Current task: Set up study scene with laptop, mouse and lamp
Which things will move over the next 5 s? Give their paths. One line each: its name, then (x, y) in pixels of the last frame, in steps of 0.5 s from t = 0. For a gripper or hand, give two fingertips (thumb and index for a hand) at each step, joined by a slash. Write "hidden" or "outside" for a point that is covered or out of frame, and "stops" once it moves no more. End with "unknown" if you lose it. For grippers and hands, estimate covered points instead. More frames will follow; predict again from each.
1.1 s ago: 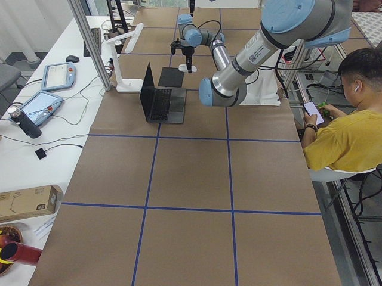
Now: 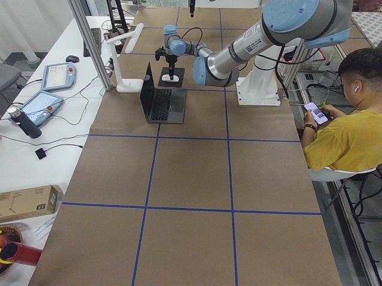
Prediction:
robot's left gripper: (172, 81)/(173, 75) (172, 77)/(173, 70) (175, 79)/(177, 70) (173, 93)/(178, 83) (158, 121)/(167, 109) (162, 172)/(171, 155) (179, 205)/(183, 184) (193, 216)/(195, 194) (194, 210)/(196, 188) stops
robot's right gripper: (192, 19)/(193, 13) (192, 19)/(193, 13) (193, 18)/(194, 13) (195, 15)/(195, 9) (201, 7)/(200, 2) (205, 5)/outside stops

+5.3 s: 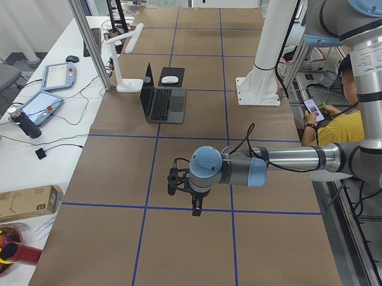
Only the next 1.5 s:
hand on the left: (307, 110)/(306, 108) (311, 110)/(309, 108) (315, 109)/(311, 108) (319, 108)/(314, 108)

